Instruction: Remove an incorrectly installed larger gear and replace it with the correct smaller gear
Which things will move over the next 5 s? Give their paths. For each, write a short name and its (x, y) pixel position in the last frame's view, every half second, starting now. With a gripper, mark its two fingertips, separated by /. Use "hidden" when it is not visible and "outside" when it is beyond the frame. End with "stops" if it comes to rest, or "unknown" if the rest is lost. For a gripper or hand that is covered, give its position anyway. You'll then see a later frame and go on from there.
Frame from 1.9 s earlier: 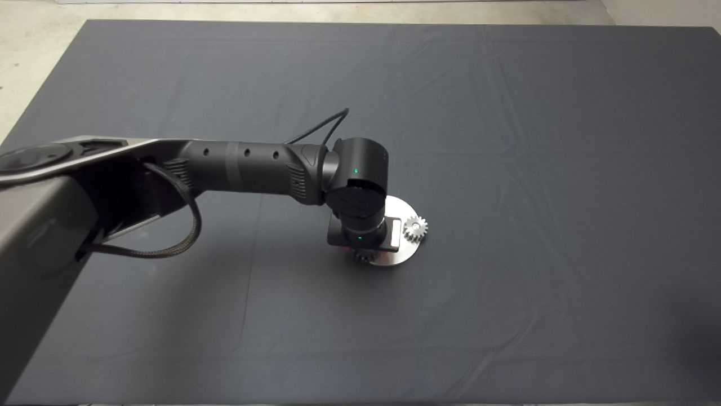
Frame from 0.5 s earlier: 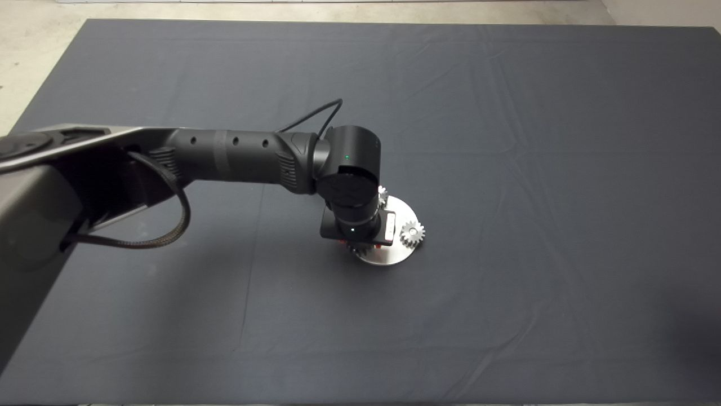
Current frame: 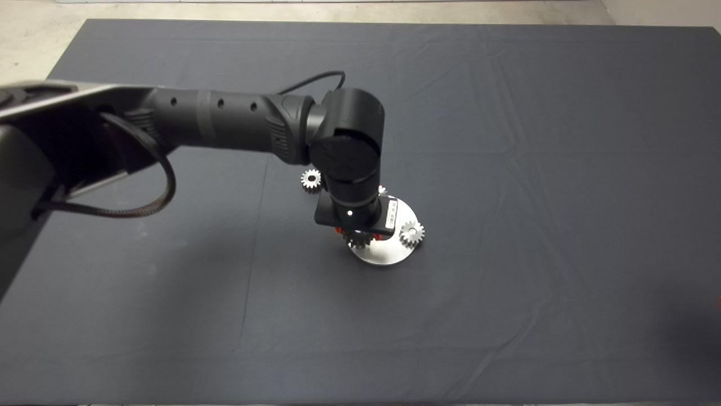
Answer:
large silver gear: (358, 235) (309, 226) (260, 218) (261, 233) (261, 248) stops
robot's left gripper: (351, 234)/(374, 237) (316, 230)/(340, 231) (252, 216)/(275, 214) (250, 254)/(271, 252) (254, 251)/(277, 250) (254, 249)/(280, 248) (252, 246)/(283, 246) (269, 214)/(304, 214) (280, 198)/(319, 199) (284, 176)/(319, 181) (286, 174)/(321, 180)
robot's right gripper: outside outside outside (717, 294)/outside (715, 293)/outside (712, 292)/outside (712, 292)/outside (711, 292)/outside (710, 294)/outside (699, 293)/outside (693, 294)/outside

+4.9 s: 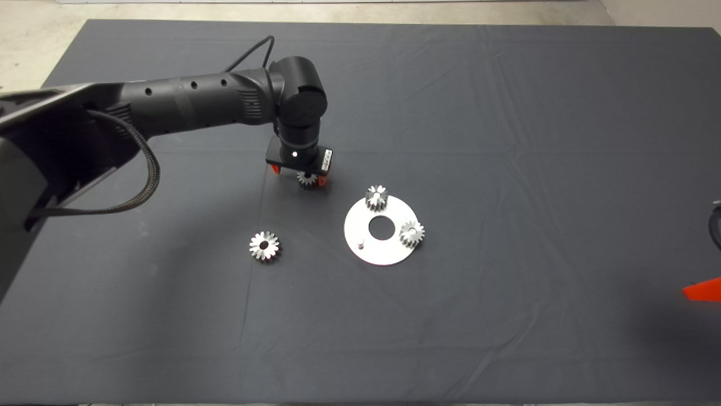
small silver gear: (308, 177) (308, 177) (308, 177) (308, 177) (308, 177) (308, 177) (311, 181) (318, 167) (324, 169) (330, 196) (340, 214)
robot's left gripper: (285, 174)/(320, 180) (292, 174)/(323, 181) (302, 177)/(326, 182) (302, 178)/(321, 181) (304, 178)/(320, 181) (305, 178)/(319, 181) (309, 186)/(320, 187) (313, 166)/(324, 167) (327, 153)/(340, 154) (265, 245)/(282, 246) (284, 255)/(301, 256)
robot's right gripper: (695, 294)/outside (692, 294)/outside (691, 294)/outside (687, 293)/outside (685, 294)/outside (685, 295)/outside (682, 295)/outside (679, 302)/outside (678, 300)/outside (653, 304)/(702, 296) (631, 322)/(677, 310)

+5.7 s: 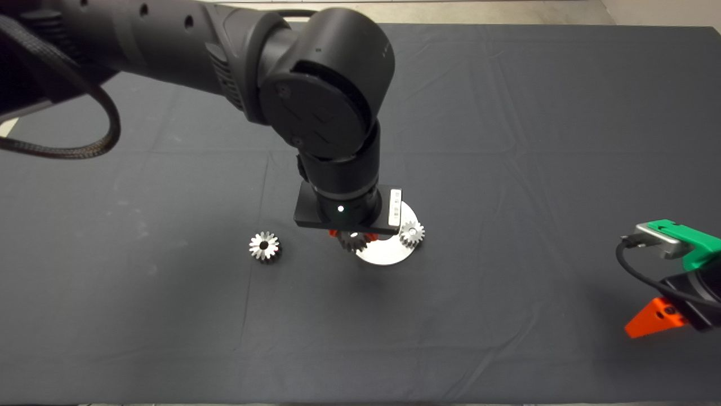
robot's left gripper: (347, 235)/(363, 236) (361, 239)/(376, 239) (362, 237)/(375, 237) (358, 236)/(370, 236) (355, 245)/(367, 246) (356, 241)/(367, 242) (357, 239)/(368, 240) (358, 237)/(369, 238) (361, 232)/(372, 233) stops
robot's right gripper: (637, 333)/(684, 322) (637, 331)/(684, 320) (636, 330)/(683, 319) (636, 330)/(683, 319) (636, 330)/(683, 318) (634, 329)/(681, 317) (633, 328)/(679, 316) (633, 327)/(679, 315) (630, 327)/(676, 314) (625, 329)/(670, 315) (626, 335)/(670, 320)

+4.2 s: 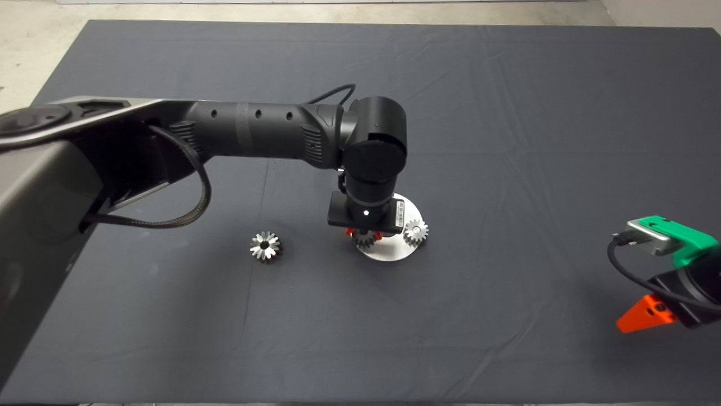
small silver gear: (365, 236) (364, 235) (363, 233) (363, 232) (363, 232) (363, 232) (360, 233) (358, 234) (351, 233) stops
robot's left gripper: (361, 231)/(373, 232) (362, 231)/(373, 232) (361, 227)/(371, 227) (361, 228)/(372, 229) (359, 230)/(370, 230) (358, 231)/(369, 231) (357, 232)/(369, 231) (354, 234)/(368, 234) (346, 232)/(361, 231) stops
robot's right gripper: (629, 327)/(674, 314) (625, 331)/(670, 317) (624, 336)/(667, 320) (621, 334)/(665, 318) (603, 309)/(647, 296) (585, 282)/(628, 272) (580, 276)/(622, 266) stops

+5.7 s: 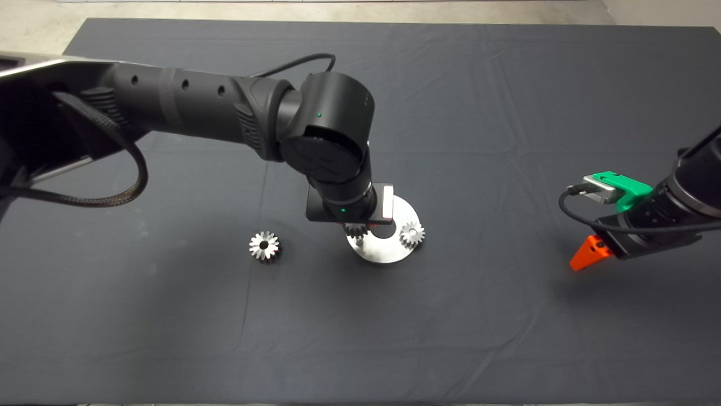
small silver gear: (356, 227) (367, 210) (359, 217) (349, 225) (345, 231) (350, 234) (372, 243) (371, 248) (351, 259) (341, 191) (346, 188)
robot's left gripper: (352, 222)/(369, 222) (365, 205)/(381, 204) (354, 214)/(370, 213) (344, 224)/(359, 222) (339, 232)/(354, 231) (342, 233)/(357, 232) (366, 239)/(381, 239) (371, 236)/(385, 240) (347, 262)/(359, 270) (336, 173)/(350, 181) (341, 194)/(353, 203)
robot's right gripper: (580, 267)/(622, 258) (581, 267)/(624, 257) (583, 267)/(626, 257) (583, 267)/(625, 257) (582, 267)/(625, 257) (581, 266)/(623, 256) (582, 266)/(624, 257) (582, 266)/(625, 257) (590, 268)/(634, 262) (607, 258)/(654, 258) (614, 255)/(662, 256)

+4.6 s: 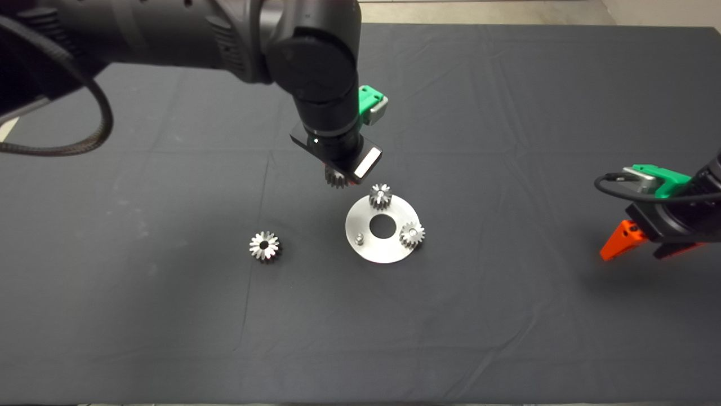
small silver gear: (339, 175) (347, 191) (355, 207) (362, 220) (365, 227) (366, 233) (363, 235) (362, 236) (361, 236) (360, 240) (360, 242)
robot's left gripper: (337, 171)/(350, 179) (342, 196)/(355, 206) (353, 212)/(366, 222) (360, 214)/(374, 222) (365, 222)/(379, 229) (367, 224)/(381, 231) (363, 228)/(376, 236) (356, 221)/(369, 228) (357, 226)/(370, 233) (358, 234)/(371, 241) (360, 236)/(373, 243)
robot's right gripper: (611, 258)/(659, 258) (615, 254)/(662, 256) (616, 251)/(663, 252) (614, 246)/(659, 246) (613, 244)/(658, 244) (605, 241)/(649, 240) (598, 237)/(641, 235) (595, 233)/(638, 232) (597, 229)/(640, 229) stops

